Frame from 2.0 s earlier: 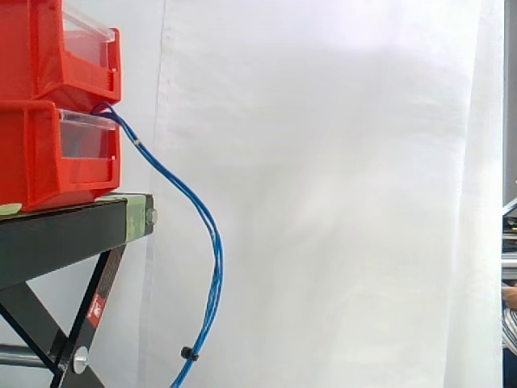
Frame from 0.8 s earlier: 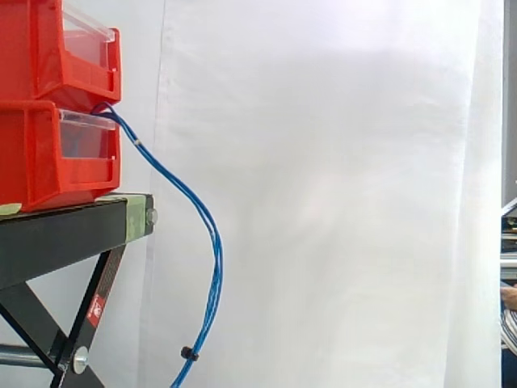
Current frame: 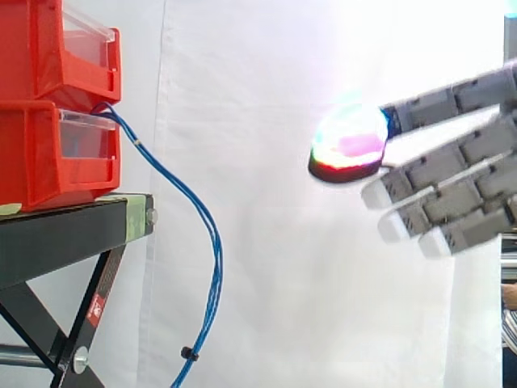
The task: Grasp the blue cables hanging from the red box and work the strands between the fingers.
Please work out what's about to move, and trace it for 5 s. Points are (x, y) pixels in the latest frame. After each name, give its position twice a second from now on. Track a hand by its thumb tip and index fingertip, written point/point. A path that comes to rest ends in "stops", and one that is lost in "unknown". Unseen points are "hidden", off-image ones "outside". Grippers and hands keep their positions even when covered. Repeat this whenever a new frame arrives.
blue cable bundle: (195, 236) (195, 236) (195, 236) (195, 236) (195, 236) (193, 238) (192, 238) (192, 238) (189, 238) (182, 239) (180, 239)
five-fingered robot hand: (497, 0)/(319, 155) (469, 109)/(307, 283) (430, 160)/(286, 309) (386, 164)/(260, 289) (328, 199)/(221, 295) (310, 163)/(215, 252) (274, 180)/(190, 261) (216, 210)/(135, 287) (205, 193)/(109, 274) (207, 149)/(81, 239) (210, 130)/(65, 227)

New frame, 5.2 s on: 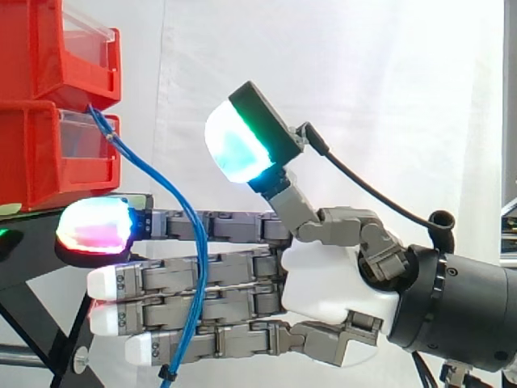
blue cable bundle: (180, 239) (179, 238) (187, 238) (204, 234) (212, 233) (211, 244) (220, 250) (237, 239) (266, 234) stops
five-fingered robot hand: (211, 129)/(61, 229) (208, 124)/(59, 226) (195, 129)/(54, 227) (191, 109)/(42, 216) (177, 107)/(27, 235) (152, 150)/(21, 288) (148, 169)/(17, 319) (172, 139)/(42, 296) (215, 140)/(89, 299) (206, 141)/(85, 303) (206, 141)/(85, 304)

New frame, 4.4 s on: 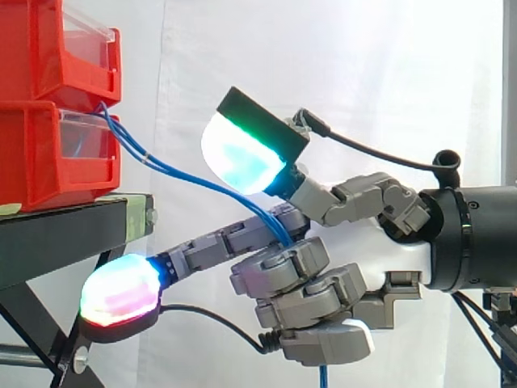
blue cable bundle: (263, 234) (263, 234) (263, 234) (263, 234) (263, 234) (263, 234) (263, 234) (263, 234) (263, 234) (265, 235) (273, 224)
five-fingered robot hand: (206, 141)/(85, 303) (206, 141)/(85, 304) (206, 142)/(85, 304) (206, 142)/(85, 305) (206, 142)/(85, 305) (206, 142)/(85, 305) (206, 142)/(85, 305) (206, 142)/(87, 305) (206, 142)/(91, 306) (204, 148)/(96, 311) (215, 97)/(121, 255)

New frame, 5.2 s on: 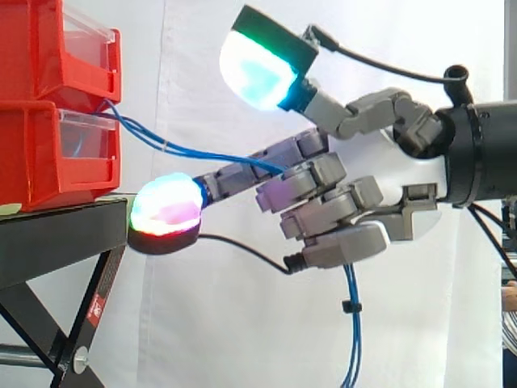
blue cable bundle: (278, 217) (276, 211) (273, 205) (273, 203) (273, 203) (272, 200) (266, 193) (263, 188) (261, 184) (259, 181) (247, 180)
five-fingered robot hand: (224, 61)/(136, 216) (222, 61)/(160, 182) (221, 61)/(184, 148) (217, 72)/(199, 131) (213, 86)/(208, 128) (216, 78)/(210, 125) (208, 74)/(205, 113) (201, 71)/(198, 106) (194, 68)/(189, 102) (188, 65)/(181, 98) (159, 61)/(154, 94)

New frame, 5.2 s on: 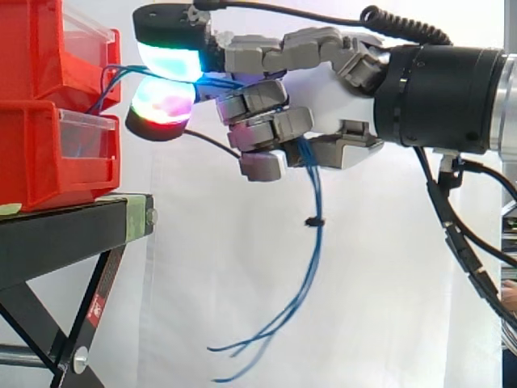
blue cable bundle: (241, 180) (229, 183) (226, 170) (233, 168) (230, 168) (234, 168) (233, 176) (227, 177) (227, 179) stops
five-fingered robot hand: (145, 60)/(141, 93) (135, 56)/(131, 92) (120, 43)/(103, 76) (119, 49)/(99, 82) (140, 67)/(86, 88) (132, 70)/(92, 87) (124, 57)/(111, 79) (146, 141)/(105, 76) (141, 106)/(112, 79) (135, 72)/(119, 83) (132, 55)/(122, 87)

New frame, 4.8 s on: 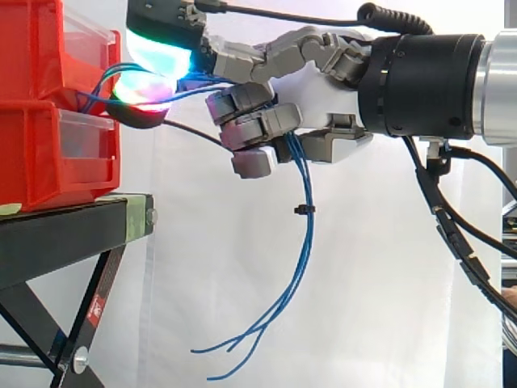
five-fingered robot hand: (132, 51)/(123, 85) (132, 61)/(120, 91) (133, 51)/(124, 89) (133, 35)/(132, 84) (130, 53)/(139, 86) (130, 75)/(133, 99) (129, 76)/(134, 99) (128, 62)/(140, 91) (128, 59)/(144, 90) (126, 64)/(144, 93) (127, 72)/(137, 100)

